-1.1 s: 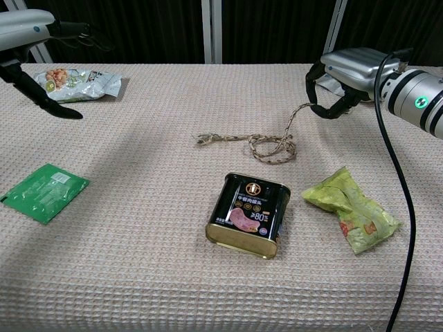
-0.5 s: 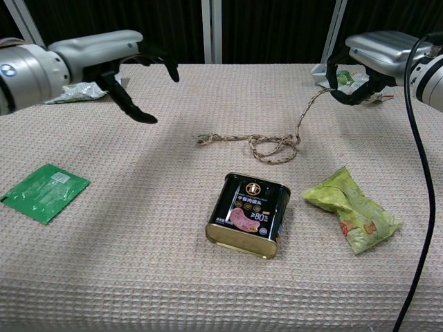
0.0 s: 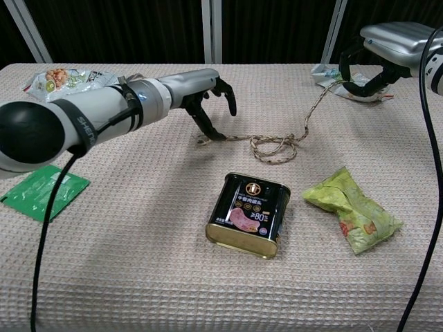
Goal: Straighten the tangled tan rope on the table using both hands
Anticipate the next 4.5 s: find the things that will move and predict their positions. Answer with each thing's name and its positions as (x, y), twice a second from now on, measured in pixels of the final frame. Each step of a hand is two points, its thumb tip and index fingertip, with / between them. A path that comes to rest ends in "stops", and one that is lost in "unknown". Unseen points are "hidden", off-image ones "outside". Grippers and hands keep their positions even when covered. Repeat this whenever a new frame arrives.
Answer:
tan braided rope: (275, 136) (275, 136) (275, 136) (277, 135) (265, 121) (245, 113) (226, 113) (224, 130) (224, 134) (224, 134)
left robot hand: (225, 138)/(234, 115) (228, 143)/(232, 130) (225, 142)/(227, 136) (217, 136)/(220, 132) (149, 113)/(151, 109) (76, 107)/(78, 103) (27, 119)/(28, 115) (28, 124)/(30, 119) (15, 114)/(21, 87) outside
right robot hand: (343, 84)/(347, 80) (343, 82)/(346, 77) (343, 82)/(345, 78) (351, 83)/(353, 79) (391, 83)/(395, 78) (422, 93)/(425, 88) (432, 111)/(435, 107) (422, 126)/(425, 122) outside outside

